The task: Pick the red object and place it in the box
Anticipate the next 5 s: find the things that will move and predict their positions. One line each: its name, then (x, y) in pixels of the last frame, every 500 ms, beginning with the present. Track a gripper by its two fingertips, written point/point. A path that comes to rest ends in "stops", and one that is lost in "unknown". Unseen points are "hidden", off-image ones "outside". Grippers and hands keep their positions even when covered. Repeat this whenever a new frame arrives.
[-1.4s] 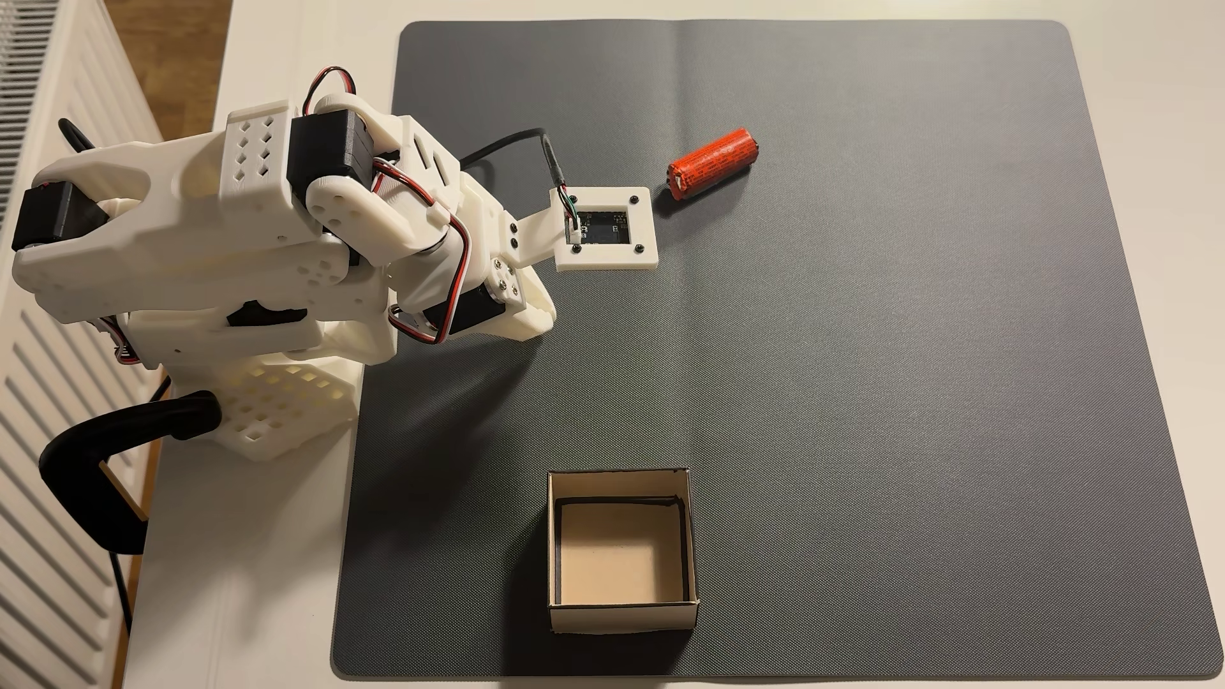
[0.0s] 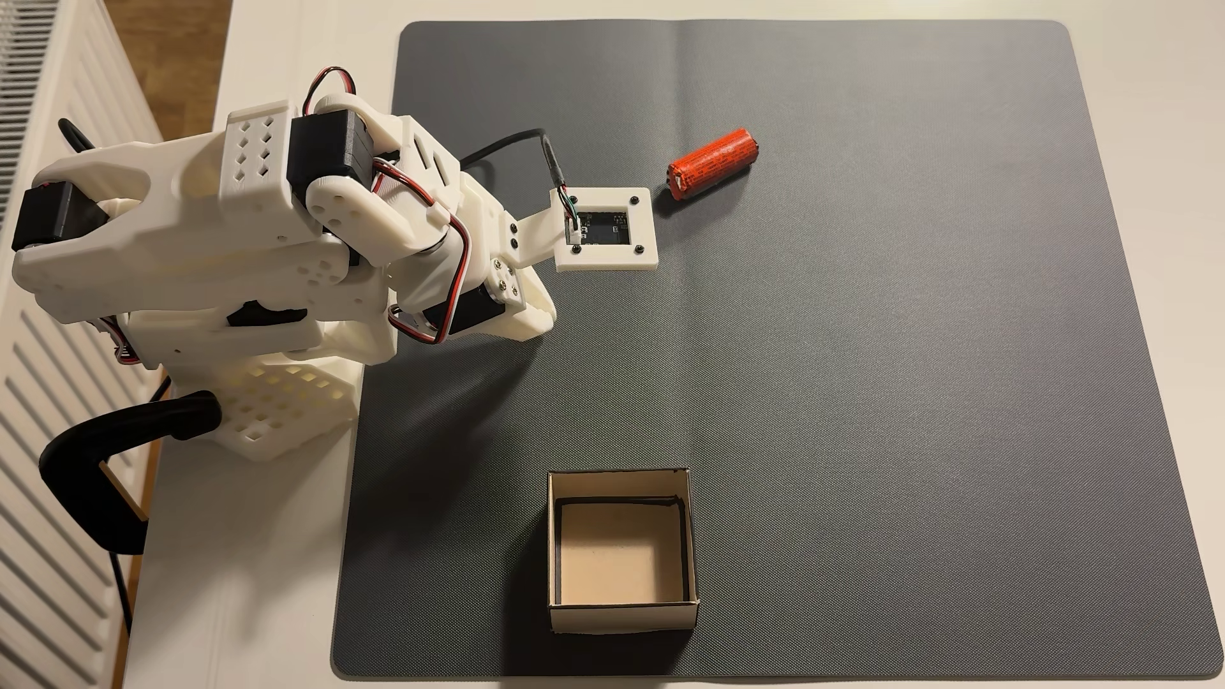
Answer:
red cylindrical roll: (712, 165) (712, 165) (712, 165) (712, 165) (712, 165) (713, 165) (715, 170) (717, 172) (722, 146) (670, 257) (603, 404)
gripper: (569, 353)/(569, 353) (571, 350)/(571, 350) (638, 233)/(638, 233) (669, 187)/(662, 131) (694, 158)/(685, 103) (731, 156)/(711, 80) (743, 181)/(725, 108) (746, 188)/(741, 168) (745, 168)/(740, 150) (741, 252)/(740, 231) (622, 437)/(634, 416)

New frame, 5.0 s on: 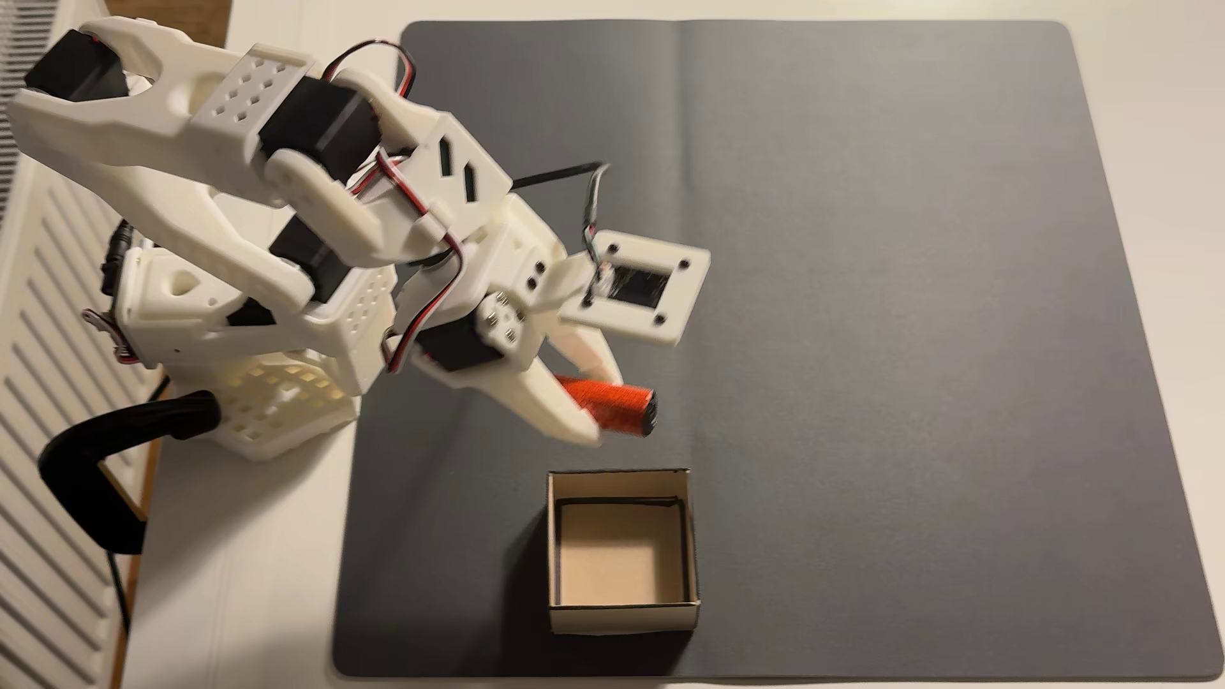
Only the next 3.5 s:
red cylindrical roll: (603, 404) (585, 475) (590, 557) (616, 536) stops
gripper: (622, 437)/(634, 416) (605, 499)/(619, 479) (609, 526)/(633, 495) (673, 388)/(675, 384) (675, 279)/(675, 279) (630, 337)/(630, 337) (572, 357)/(572, 357) (572, 357)/(572, 357)

